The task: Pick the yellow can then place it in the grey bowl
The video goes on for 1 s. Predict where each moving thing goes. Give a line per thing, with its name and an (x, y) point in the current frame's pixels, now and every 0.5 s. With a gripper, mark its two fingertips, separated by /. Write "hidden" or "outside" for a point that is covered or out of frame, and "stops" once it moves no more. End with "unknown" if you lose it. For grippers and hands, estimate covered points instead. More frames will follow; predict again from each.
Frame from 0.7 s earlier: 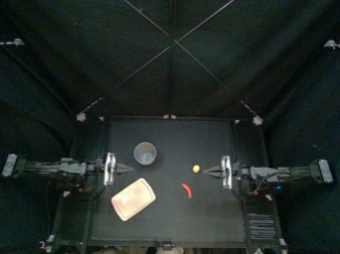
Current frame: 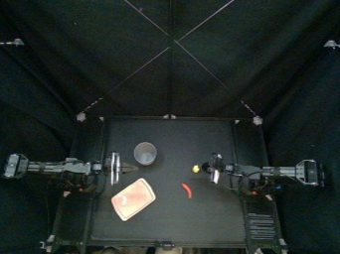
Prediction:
right gripper: (201, 166)/(201, 168) (197, 163)/(203, 179) (202, 167)/(213, 184)

